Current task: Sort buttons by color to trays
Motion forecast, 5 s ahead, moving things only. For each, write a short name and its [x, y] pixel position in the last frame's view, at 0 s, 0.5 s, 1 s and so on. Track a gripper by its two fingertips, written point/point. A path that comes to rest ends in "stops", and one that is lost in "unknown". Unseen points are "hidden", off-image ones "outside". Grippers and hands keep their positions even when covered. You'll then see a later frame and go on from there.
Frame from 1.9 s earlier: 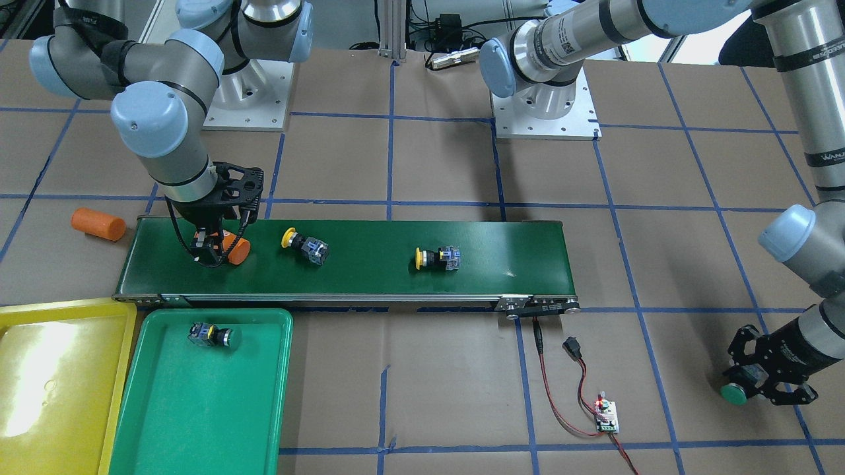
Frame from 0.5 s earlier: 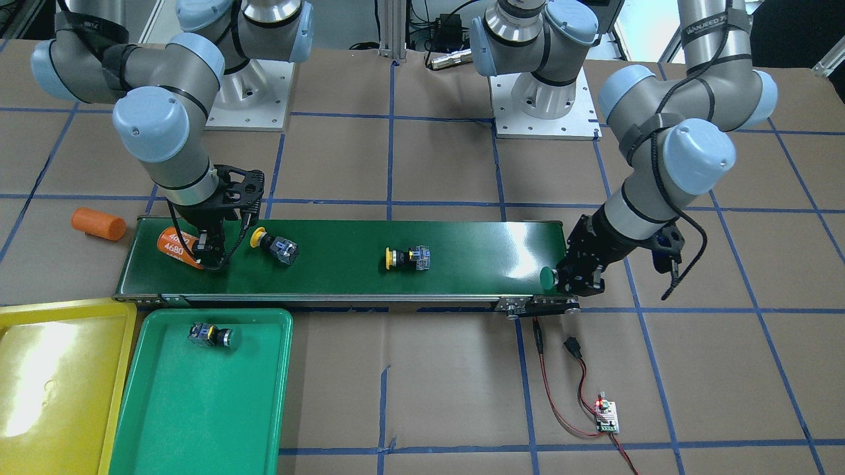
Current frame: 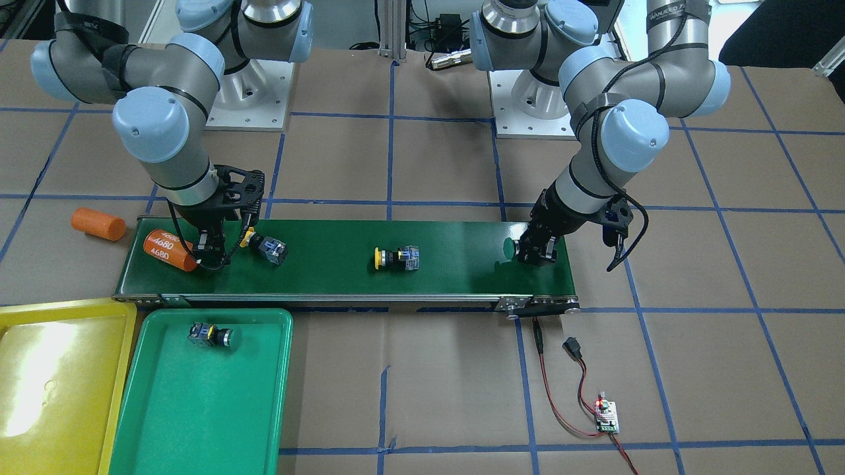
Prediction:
orange cylinder with white lettering: [170, 249] [161, 249] [152, 248] [141, 248] [135, 248] hidden hidden hidden [65, 245] stops
yellow push button: [264, 245] [254, 246] [245, 247] [236, 249] [203, 264] [142, 294] [105, 314] [90, 326] [74, 338] stops
yellow push button: [397, 259] [386, 259] [375, 259] [366, 259] [356, 258] [346, 258] [335, 257] [323, 257] [311, 257] [299, 257] [288, 257]
green push button: [526, 249] [517, 251] [508, 252] [499, 251] [490, 251] [481, 251] [470, 250] [459, 250] [447, 249] [436, 249] [425, 249]
robot's left gripper: [524, 242]/[522, 261] [528, 231]/[528, 264] [549, 232]/[550, 271] [576, 229]/[568, 264] [584, 237]/[569, 271] [597, 245]/[568, 271] [604, 247]/[565, 267] [580, 233]/[534, 248] [568, 199]/[517, 209] [589, 189]/[528, 191] [604, 178]/[541, 177]
robot's right gripper: [233, 219]/[225, 259] [235, 219]/[227, 259] [236, 222]/[229, 259] [232, 237]/[229, 252] [214, 260]/[210, 276] [131, 294]/[127, 312] [71, 307]/[67, 324] [65, 302]/[58, 329] [78, 284]/[69, 320] [119, 259]/[107, 300] [189, 245]/[180, 287]

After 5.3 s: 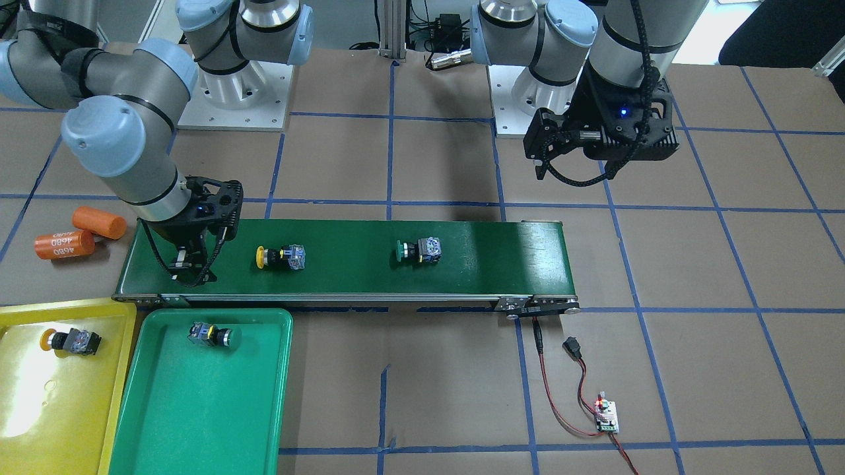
yellow push button: [280, 257] [269, 257] [258, 257] [247, 259] [235, 261] [173, 294] [107, 329] [75, 349] [76, 368] [74, 376] [74, 376]
green push button: [419, 249] [407, 249] [396, 249] [384, 249] [373, 249] [362, 249] [350, 249] [340, 249] [328, 249] [316, 249] [307, 249]
robot's left gripper: [604, 176]/[541, 175] [602, 188]/[541, 188] [604, 179]/[542, 178] [594, 164]/[532, 161] [593, 136]/[531, 133] [607, 121]/[542, 119] stops
robot's right gripper: [222, 233]/[214, 275] [239, 228]/[234, 269] [240, 228]/[235, 268] [240, 233]/[235, 269] [230, 250]/[227, 265] [184, 290]/[179, 307] [99, 323]/[93, 341] [59, 331]/[53, 349] [65, 306]/[48, 351] [109, 247]/[95, 292] [167, 215]/[159, 259]

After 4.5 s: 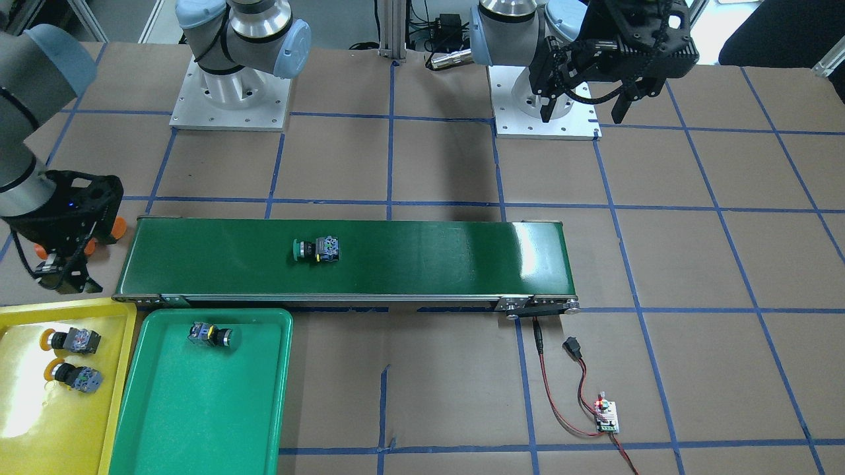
green push button: [316, 249] [307, 249] [299, 249] [287, 249] [276, 250] [264, 251] [235, 293] [203, 345] [182, 381] [179, 382] [175, 383]
robot's right gripper: [110, 246]/[95, 291] [167, 215]/[159, 259] [206, 220]/[202, 263] [234, 219]/[231, 261] [252, 227]/[248, 268] [250, 238]/[247, 269] [234, 267]/[232, 284] [187, 344]/[184, 362] [172, 346]/[164, 379] [178, 289]/[166, 334] [211, 208]/[189, 252]

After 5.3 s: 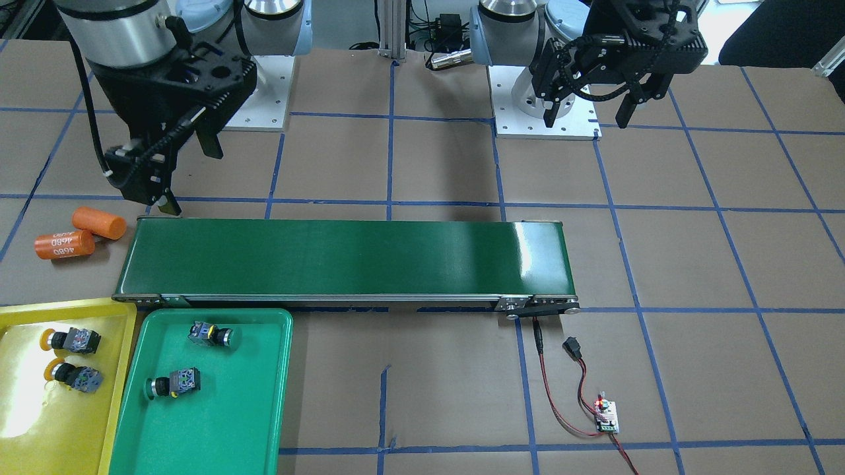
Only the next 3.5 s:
robot's right gripper: [214, 160]/[176, 210] [208, 131]/[162, 179] [198, 137]/[155, 186] [225, 135]/[160, 176] [228, 141]/[146, 162] [229, 149]/[149, 152] [236, 147]/[160, 147] [241, 145]/[168, 145]

